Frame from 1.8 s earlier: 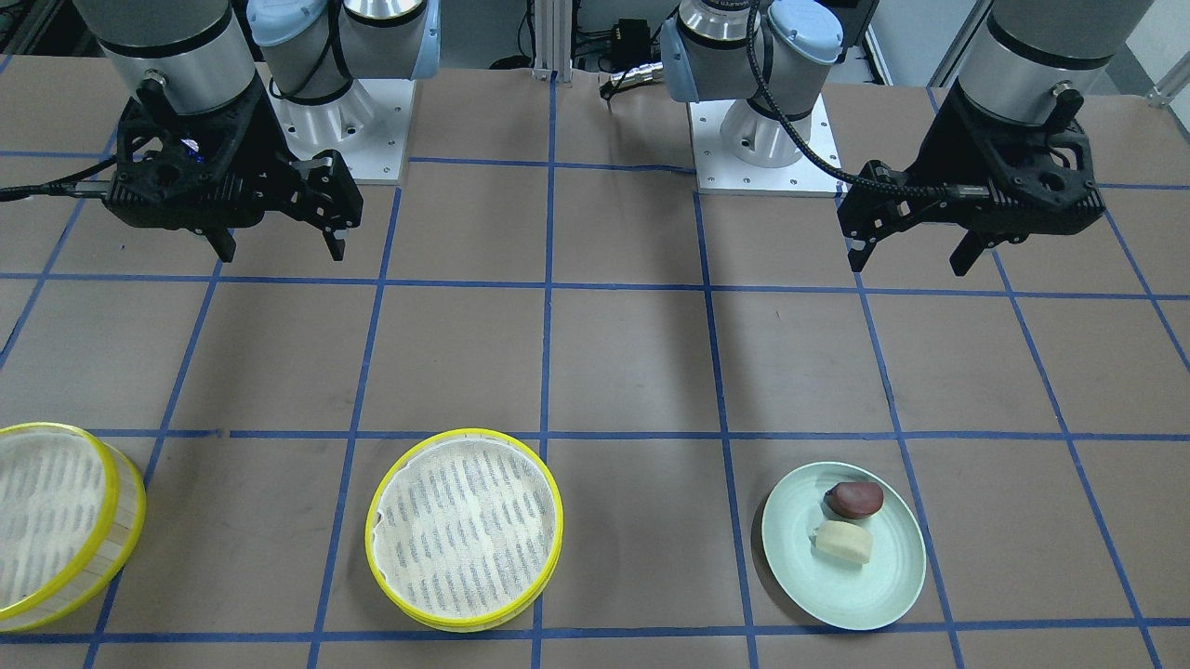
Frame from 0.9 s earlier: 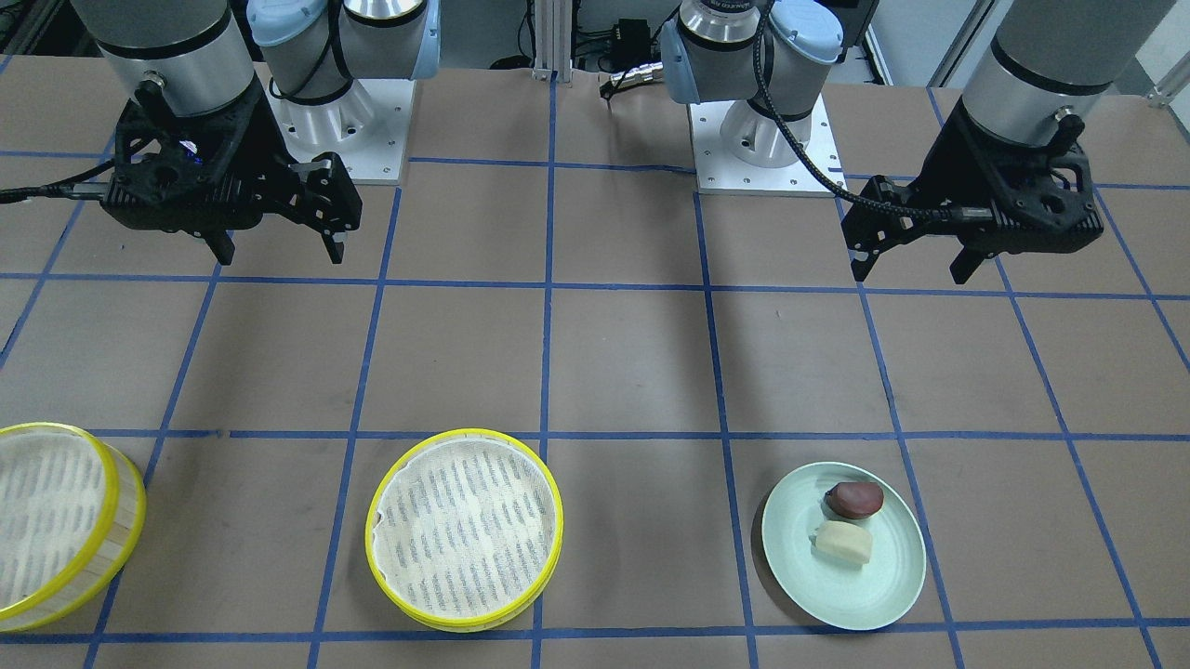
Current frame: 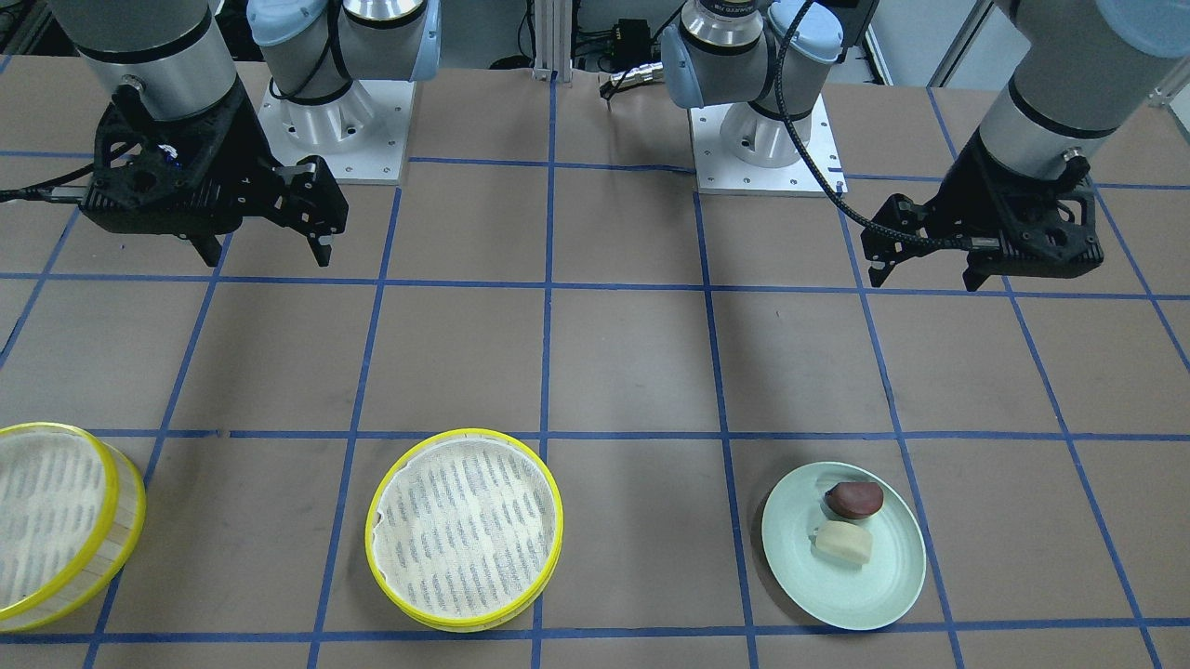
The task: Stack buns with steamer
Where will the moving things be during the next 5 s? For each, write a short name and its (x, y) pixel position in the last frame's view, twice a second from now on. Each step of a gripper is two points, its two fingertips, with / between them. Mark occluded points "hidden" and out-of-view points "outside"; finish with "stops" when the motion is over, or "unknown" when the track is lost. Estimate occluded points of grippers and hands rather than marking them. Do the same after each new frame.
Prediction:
white bun: (842, 543) (842, 543) (842, 543) (843, 544) (845, 545) (847, 547) (845, 565) (764, 564) (602, 533) (515, 514) (505, 509)
yellow-rimmed steamer tray: (41, 526) (41, 526) (41, 526) (41, 526) (41, 526) (41, 526) (41, 526) (41, 526) (41, 526) (53, 519) (76, 506)
robot's left gripper: (949, 296)/(868, 290) (960, 389)/(876, 376) (934, 489)/(855, 466) (886, 560)/(815, 528) (865, 574)/(799, 542) (850, 580)/(811, 562) (861, 595)/(843, 591) (764, 611)/(753, 611) (559, 571)/(548, 572) (480, 524)/(471, 525) (492, 515)/(432, 518)
robot's right gripper: (314, 250)/(204, 245) (309, 252)/(200, 246) (286, 262)/(176, 256) (211, 308)/(100, 299) (97, 376)/outside outside outside outside outside outside outside

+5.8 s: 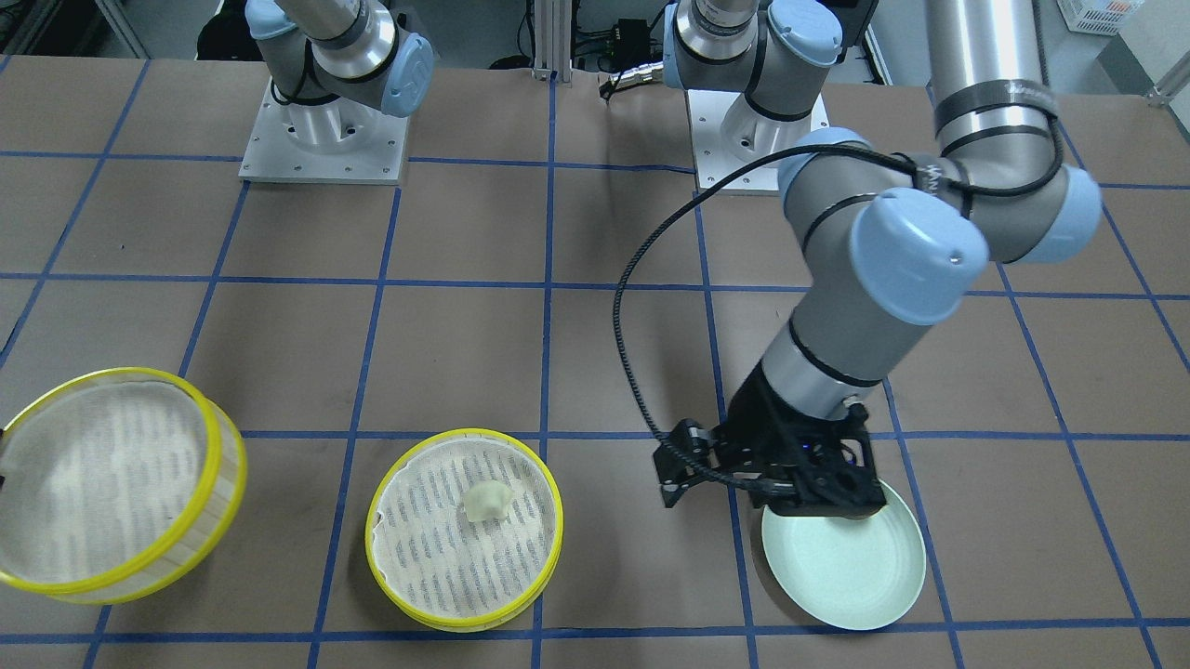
dark brown bun: hidden (853, 498) (853, 498) (853, 498) (853, 498) hidden hidden hidden (714, 528) (648, 525) (555, 519)
yellow-rimmed steamer tray: (113, 485) (313, 493) (397, 506) (452, 516) stops
robot's left gripper: (753, 506)/(673, 504) (883, 467)/(808, 453) (893, 507)/(822, 493) (882, 535)/(813, 521) (867, 536)/(802, 524) (846, 535)/(816, 529) (869, 554)/(852, 551) (882, 562)/(870, 563) (812, 552)/(801, 555) (666, 549)/(655, 553) (544, 538)/(533, 542)
robot's right gripper: outside (169, 490)/(159, 489) (301, 513)/(292, 511) (331, 510)/(323, 509) (335, 504)/(327, 503) (337, 504)/(329, 502) (337, 505)/(329, 503) (347, 509)/(317, 502) (363, 498)/(282, 480) (351, 350)/(254, 336) (367, 214)/(269, 203)

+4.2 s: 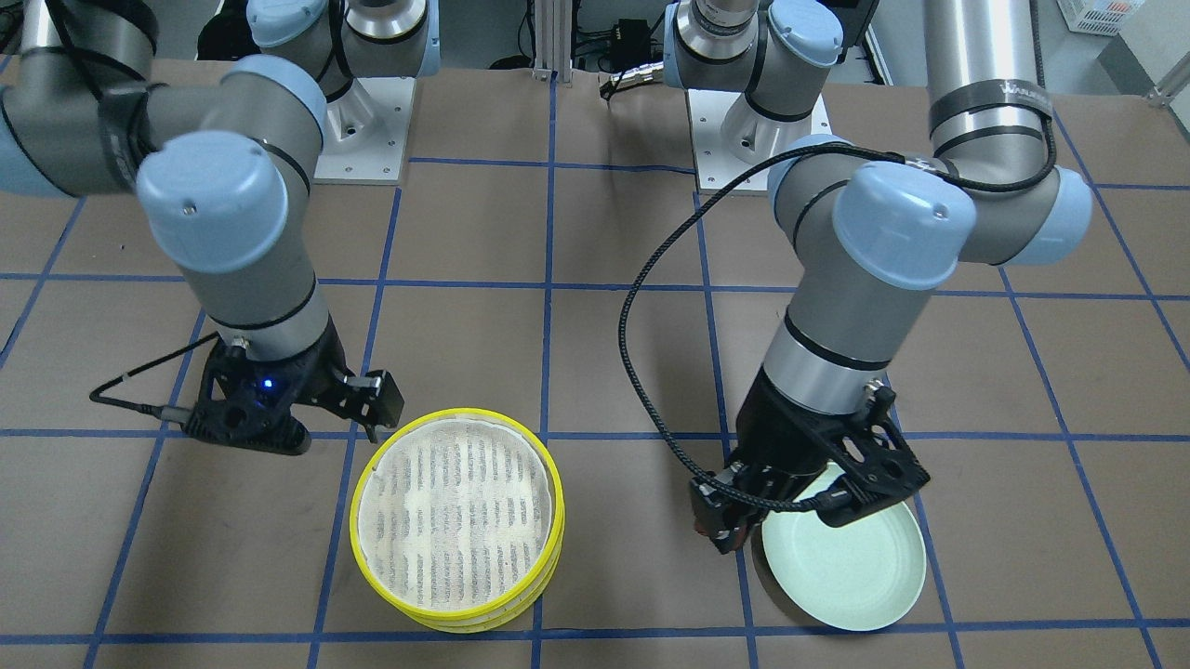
dark brown bun: (714, 528) (592, 521) (519, 516) (461, 526) (418, 554) (407, 561) stops
robot's left gripper: (743, 548)/(732, 552) (599, 544)/(589, 548) (504, 540)/(493, 543) (472, 541)/(456, 546) (527, 527)/(451, 537) (699, 502)/(621, 499) (839, 406)/(755, 389) (864, 310)/(777, 286) (867, 269)/(783, 252) (883, 262)/(798, 250) (882, 263)/(797, 250)
robot's right gripper: (355, 445)/(263, 429) (362, 262)/(265, 250) (366, 195)/(267, 183) (366, 194)/(267, 182) (368, 196)/(271, 184) (368, 194)/(271, 182) (367, 194)/(269, 181) (366, 196)/(268, 183) (363, 211)/(262, 199) (360, 213)/(258, 204) (354, 215)/(251, 206)

